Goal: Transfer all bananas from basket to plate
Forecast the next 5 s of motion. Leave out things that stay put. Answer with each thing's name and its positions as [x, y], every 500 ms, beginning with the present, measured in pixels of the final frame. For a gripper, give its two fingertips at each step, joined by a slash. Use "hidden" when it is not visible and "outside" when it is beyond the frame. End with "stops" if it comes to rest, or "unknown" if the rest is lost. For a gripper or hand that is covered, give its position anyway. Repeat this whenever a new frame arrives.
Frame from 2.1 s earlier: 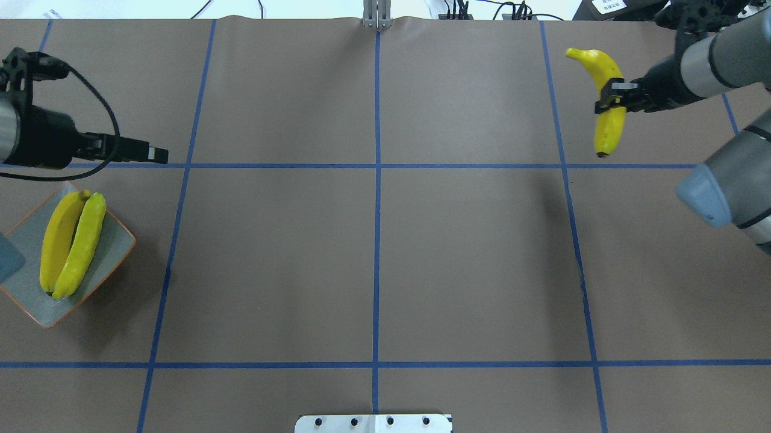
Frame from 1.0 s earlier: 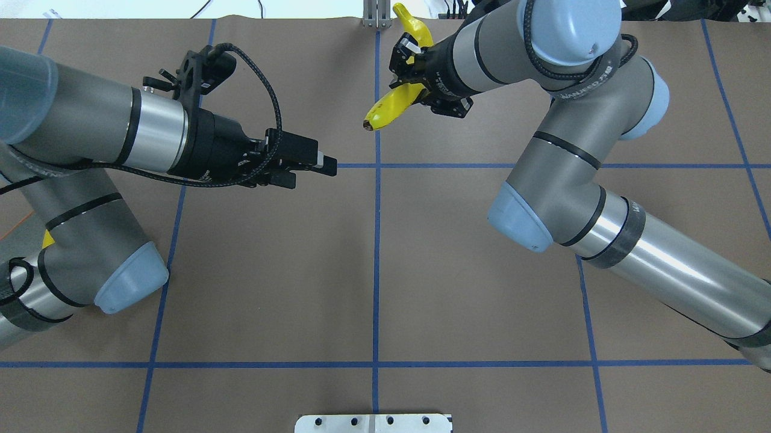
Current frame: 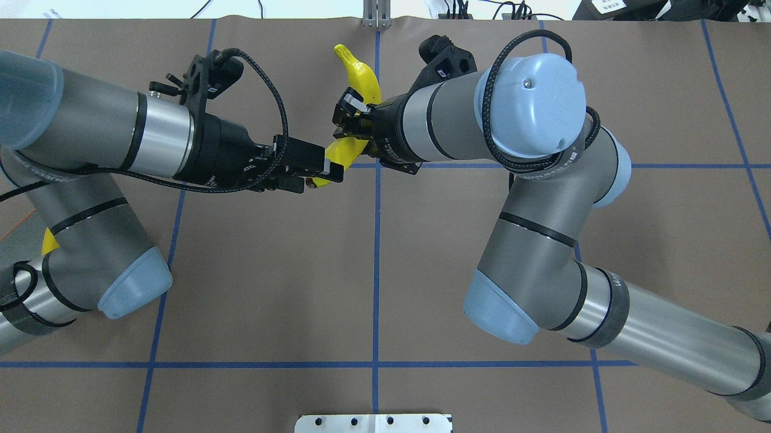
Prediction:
curved yellow banana: [353, 115] [350, 128] [346, 132] [330, 136] [302, 140] [275, 144] [129, 173] [29, 200] [10, 209] [30, 237] [35, 244]
robot's left gripper: [305, 184]/[342, 174] [313, 182]/[345, 173] [318, 181]/[345, 173] [327, 180]/[342, 176] [323, 180]/[338, 176] [255, 187]/[269, 182] [111, 208]/[125, 202] [9, 243]/[26, 238] outside/[4, 249] outside/[8, 252] outside/[25, 248]
robot's right gripper: [333, 134]/[350, 149] [332, 146]/[349, 160] [327, 149]/[345, 164] [328, 151]/[345, 165] [326, 122]/[367, 153] [398, 76]/[441, 114] [491, 92]/[535, 117] [569, 108]/[615, 123] [676, 117]/[724, 124] [733, 129]/outside outside

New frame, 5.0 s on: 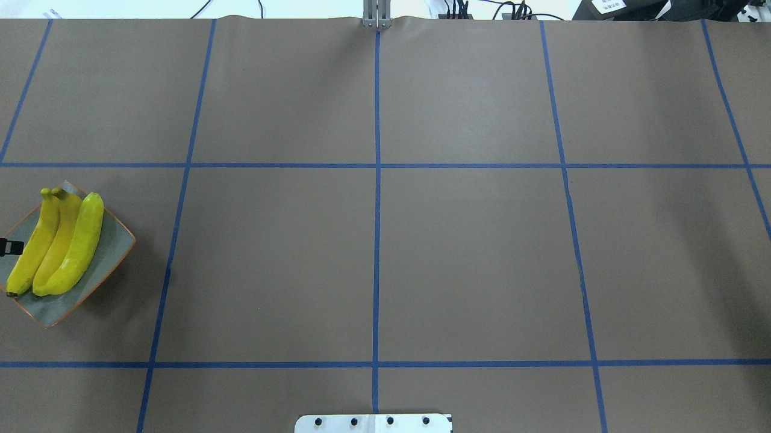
thick yellow banana: hidden hidden hidden hidden hidden hidden hidden hidden hidden [738, 118] [654, 109]
robot's left gripper: outside/[25, 248] [0, 240]/[39, 246] [4, 238]/[42, 243] [5, 237]/[43, 242] [5, 235]/[43, 241] [5, 234]/[43, 241] [6, 235]/[43, 241] [12, 230]/[48, 237] [53, 201]/[84, 209] [113, 170]/[139, 179] [172, 151]/[197, 156]
robot's right gripper: outside outside outside outside outside outside outside outside outside outside [637, 88]/[652, 99]

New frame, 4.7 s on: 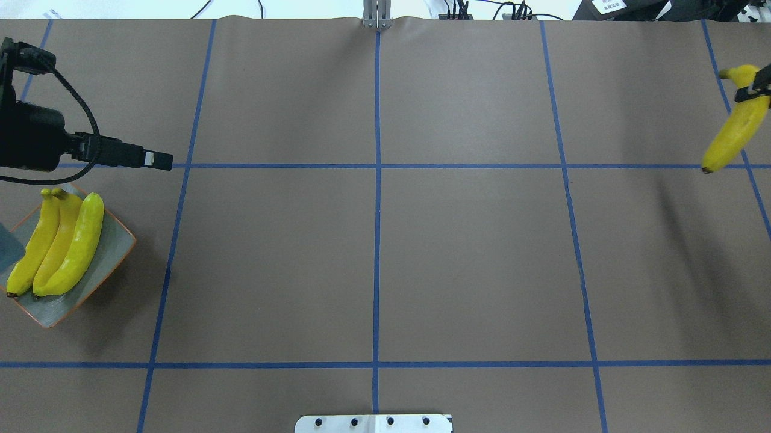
thick yellow banana: [738, 118] [582, 102] [448, 106] [370, 130] [337, 157] [323, 171] [295, 179] [215, 200] [126, 214] [95, 225] [90, 239]
robot's left gripper: [146, 157]/[171, 164] [190, 148]/[215, 151] [274, 162]/[303, 163] [306, 174]/[338, 176] [307, 175]/[338, 177] [319, 176]/[339, 177] [313, 175]/[326, 175] [217, 208]/[230, 208] [120, 222]/[133, 227] [57, 233]/[72, 242] [52, 236]/[74, 252]
robot's right gripper: [724, 99]/[741, 107] [570, 77]/[585, 91] [447, 76]/[462, 94] [365, 97]/[382, 116] [343, 124]/[361, 143] [329, 133]/[348, 153] [332, 107]/[374, 145] [408, 101]/[456, 133] [487, 115]/[539, 131] [543, 111]/[595, 121] [551, 109]/[604, 119]

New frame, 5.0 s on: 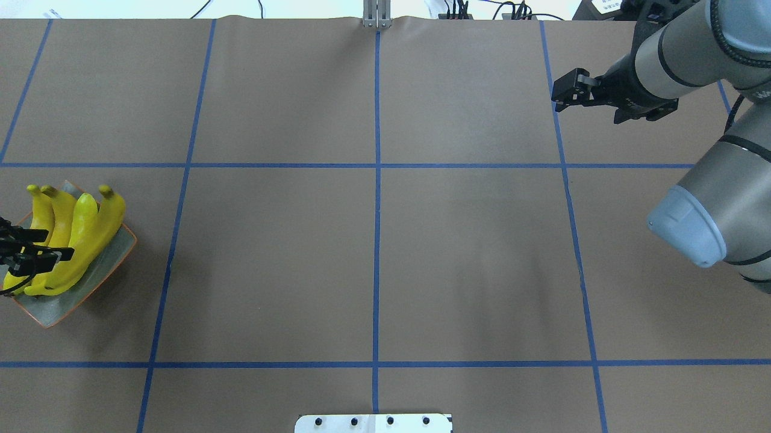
robot's left gripper: [52, 236]/[74, 252] [48, 227]/[82, 251] outside/[32, 221] outside outside outside outside outside outside outside outside
robot's right gripper: [551, 109]/[604, 119] [557, 107]/[610, 118] [608, 112]/[661, 116] [695, 123]/[748, 120] [767, 136]/outside outside outside stops

